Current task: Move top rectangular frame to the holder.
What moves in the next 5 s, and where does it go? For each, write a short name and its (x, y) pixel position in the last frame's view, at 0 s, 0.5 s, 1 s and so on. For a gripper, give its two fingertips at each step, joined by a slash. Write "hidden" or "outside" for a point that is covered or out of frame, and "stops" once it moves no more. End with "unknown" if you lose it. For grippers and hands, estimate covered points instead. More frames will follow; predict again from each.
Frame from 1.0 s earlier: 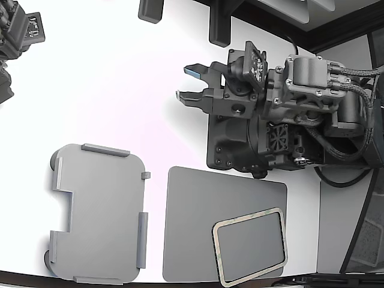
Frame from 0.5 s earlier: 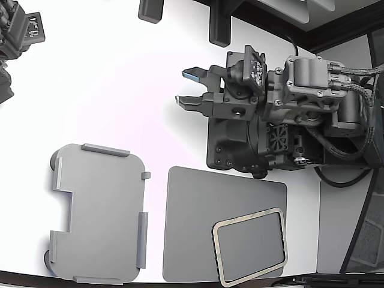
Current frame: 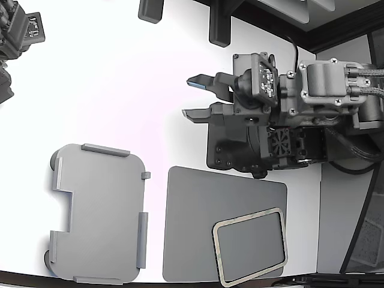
beige rectangular frame: (251, 246) (251, 246) (251, 246) (251, 246) (251, 246) (253, 249) (259, 267) (232, 281) (170, 251) (107, 222) (105, 219)
right gripper: (187, 82)/(182, 112) (209, 202)/(209, 193) (241, 232)/(239, 214) (239, 228)/(237, 212) (237, 224)/(235, 213) (239, 223)/(238, 221) (244, 237)/(243, 236) (228, 245)/(227, 248) (184, 219)/(184, 222) (141, 194)/(141, 197) (139, 191)/(139, 194)

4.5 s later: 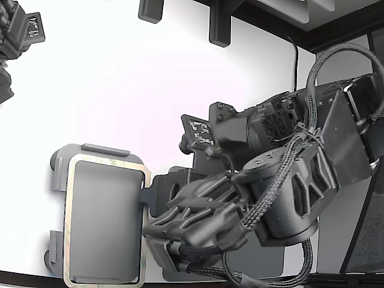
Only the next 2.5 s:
beige rectangular frame: (107, 222) (105, 219) (104, 215) (100, 214) stops
right gripper: (141, 194)/(141, 197) (139, 191)/(139, 194) (137, 187)/(137, 190) (136, 179)/(137, 184) (155, 127)/(149, 137) (178, 71)/(162, 88)

